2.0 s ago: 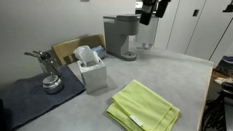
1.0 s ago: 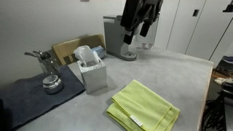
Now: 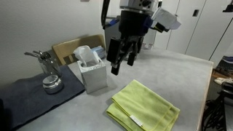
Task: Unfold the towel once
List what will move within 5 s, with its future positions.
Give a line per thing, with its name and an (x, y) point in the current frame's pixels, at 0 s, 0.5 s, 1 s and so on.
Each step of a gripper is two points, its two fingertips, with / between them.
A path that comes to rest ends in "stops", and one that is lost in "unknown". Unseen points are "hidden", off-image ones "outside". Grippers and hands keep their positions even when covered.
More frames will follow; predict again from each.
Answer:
gripper: (128, 64)/(115, 73) (132, 72)/(119, 81) (133, 86)/(118, 95) (128, 88)/(112, 97) (121, 91)/(106, 101) (125, 90)/(113, 101) (123, 88)/(106, 98) (119, 87)/(98, 96) (121, 93)/(102, 102) (122, 93)/(105, 102) (121, 90)/(105, 99)

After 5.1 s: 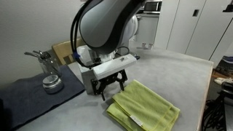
lime green towel: (143, 108) (143, 108) (143, 108) (143, 108) (143, 108) (143, 108) (142, 108) (138, 108) (134, 107) stops
gripper: (121, 90)/(105, 99) (123, 91)/(106, 101) (124, 91)/(107, 100) (126, 91)/(109, 100) (124, 96)/(115, 101) (121, 99)/(120, 99) (122, 97)/(121, 97) (118, 92)/(117, 93) (115, 92)/(114, 93) (117, 94)/(116, 94) (119, 91)/(118, 91)

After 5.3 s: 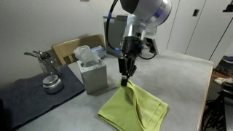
lime green towel: (133, 108) (133, 107) (134, 106) (135, 105) (136, 105) (137, 104) (137, 104) (138, 102) (141, 101) (144, 101) (144, 102)
gripper: (125, 87)/(124, 86) (134, 83)/(134, 83) (138, 82)/(138, 82) (141, 81)/(141, 80) (145, 80)/(146, 79) (148, 79)/(149, 79) (148, 77)/(148, 77) (147, 72)/(147, 73) (151, 71)/(151, 71) (156, 71)/(156, 71) (152, 75)/(152, 76)

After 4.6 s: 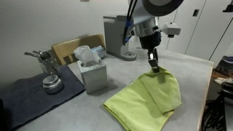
gripper: (156, 71)/(156, 72) (151, 76)/(151, 77) (149, 77)/(150, 77) (154, 72)/(155, 72) (155, 70)/(156, 71) (156, 70)/(157, 71) (158, 69)/(158, 69) (157, 68)/(158, 68) (156, 67)/(159, 69) (155, 60)/(158, 67) (154, 54)/(149, 60)

